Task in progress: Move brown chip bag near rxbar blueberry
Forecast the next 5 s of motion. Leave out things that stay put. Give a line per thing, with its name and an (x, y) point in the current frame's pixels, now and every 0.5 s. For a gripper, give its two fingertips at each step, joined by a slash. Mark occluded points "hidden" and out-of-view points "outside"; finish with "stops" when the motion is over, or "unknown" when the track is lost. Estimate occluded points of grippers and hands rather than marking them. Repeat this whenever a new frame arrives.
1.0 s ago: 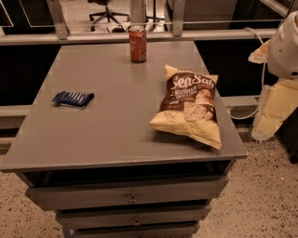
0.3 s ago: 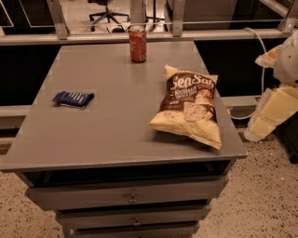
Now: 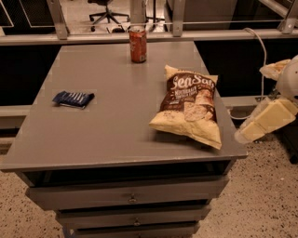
brown chip bag: (188, 106) (188, 106) (188, 106) (188, 106) (188, 106) (186, 106) (182, 104) (173, 99) (160, 99) (140, 101) (121, 103)
robot gripper: (238, 139)/(261, 70) (228, 137)/(255, 78) (223, 141)/(252, 85) (211, 154)/(245, 103) (200, 161)/(234, 116) (191, 156)/(219, 116) (184, 142)/(199, 122) (170, 126)/(178, 116) (154, 119)/(159, 111) (132, 121)/(138, 112) (111, 123)/(117, 114)

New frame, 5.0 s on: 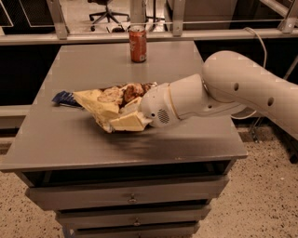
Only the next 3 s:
brown chip bag: (121, 103) (120, 108) (125, 106) (139, 93) (144, 89) stops
robot gripper: (111, 123)/(117, 114) (109, 132)/(116, 122) (109, 144)/(116, 125) (117, 158)/(135, 114) (132, 156)/(156, 106) (145, 142)/(176, 96) (156, 126)/(191, 84)

